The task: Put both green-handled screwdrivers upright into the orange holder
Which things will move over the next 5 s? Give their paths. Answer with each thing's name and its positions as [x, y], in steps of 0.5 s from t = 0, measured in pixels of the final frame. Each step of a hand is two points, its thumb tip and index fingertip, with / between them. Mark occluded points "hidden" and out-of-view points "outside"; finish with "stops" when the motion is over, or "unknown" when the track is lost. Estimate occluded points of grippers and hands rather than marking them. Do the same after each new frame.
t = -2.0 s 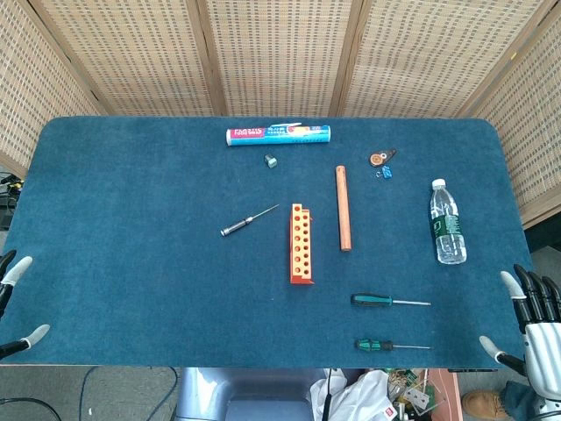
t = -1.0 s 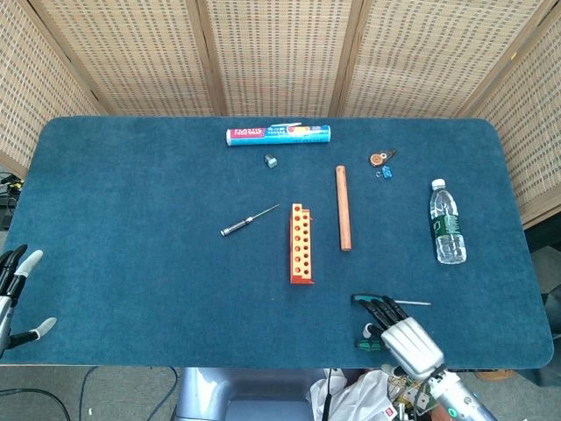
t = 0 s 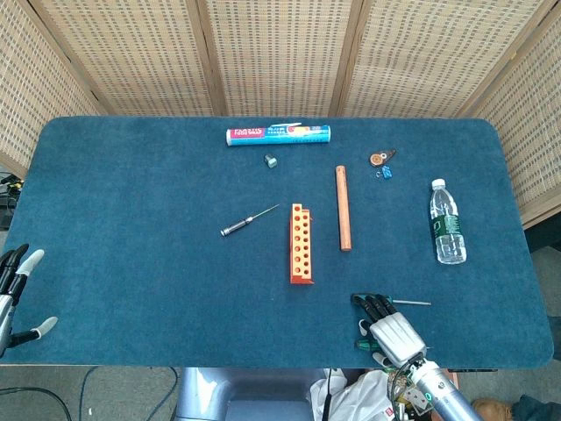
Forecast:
green and black screwdriver: [386, 346] [383, 343] [375, 335] [353, 306] [320, 273] [301, 258] [295, 255] stops
left robot hand: [57, 318]/[43, 251] [56, 318]/[41, 250] [55, 318]/[40, 250] [56, 316]/[42, 248] [59, 313]/[46, 245] [61, 311]/[50, 244] stops
right robot hand: [373, 353]/[364, 333] [368, 352]/[361, 335] [359, 344]/[354, 330] [344, 315]/[341, 298] [317, 281]/[315, 261] [298, 265]/[297, 245] [291, 261]/[289, 242] [286, 260]/[285, 241] [288, 259]/[287, 240] stops

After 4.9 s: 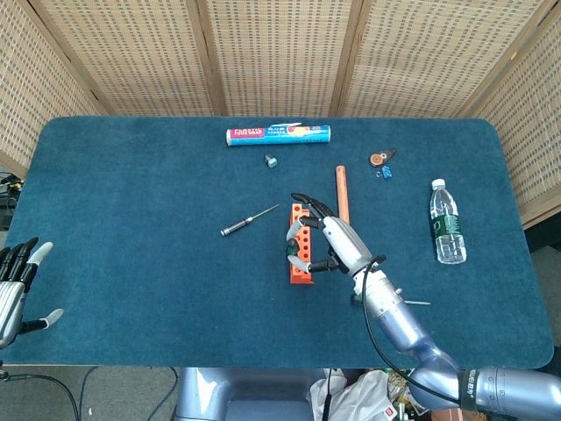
green and black screwdriver: [294, 252] [297, 252] [300, 253] [302, 254] [302, 257] [304, 258] [309, 259] [305, 264] [302, 267] stops
left robot hand: [62, 310]/[51, 243] [63, 310]/[53, 244] [65, 311]/[55, 245] [67, 312]/[58, 246] stops
right robot hand: [289, 257]/[288, 239] [295, 256]/[294, 240] [298, 256]/[297, 240] [300, 259]/[300, 242] [301, 262]/[300, 246] [304, 262]/[304, 246] [309, 262]/[309, 246] [306, 268]/[305, 253] [302, 272]/[301, 256] [301, 272]/[299, 256] [301, 275]/[296, 249]

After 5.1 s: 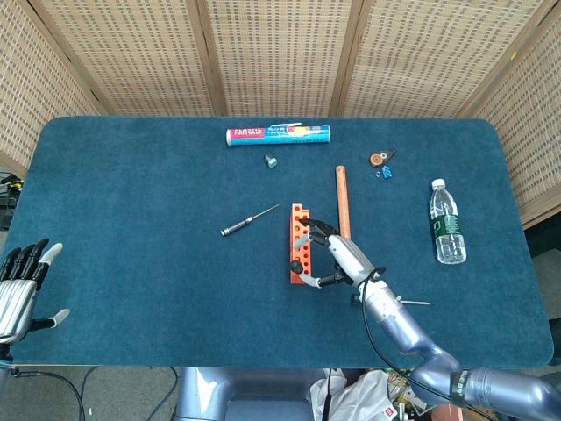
teal-green and black screwdriver: [384, 301] [384, 301] [384, 301] [384, 301] [383, 301] [377, 293] [361, 255] [334, 227] [310, 215] [298, 212] [285, 213]
right robot hand: [301, 275]/[295, 247] [343, 270]/[337, 236] [359, 306]/[353, 276] [370, 308]/[366, 284] [367, 308]/[366, 289] [359, 299]/[361, 283] [347, 260]/[350, 241] [325, 232]/[329, 211] [305, 220]/[310, 198] [293, 215]/[298, 194] [279, 218]/[285, 196]

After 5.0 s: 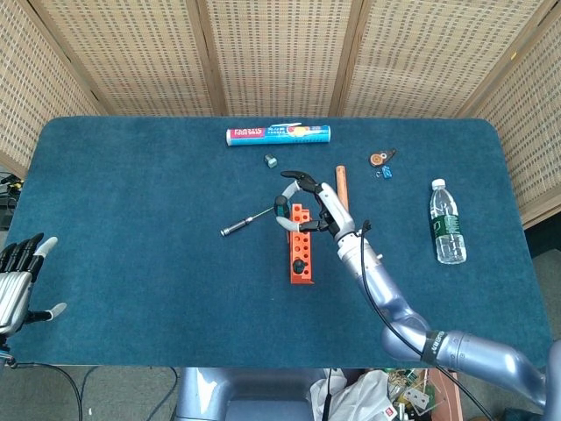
teal-green and black screwdriver: [284, 213] [288, 211] [294, 211] [295, 212] [292, 212] [294, 213] [296, 220] [298, 228] [297, 231] stops
right robot hand: [278, 218]/[284, 196] [281, 215]/[287, 194] [289, 216]/[294, 195] [290, 217]/[295, 197] [287, 217]/[292, 197] [288, 218]/[294, 198] [291, 225]/[296, 205] [293, 233]/[298, 213] [293, 236]/[296, 217] [291, 239]/[291, 219] [293, 247]/[292, 205]

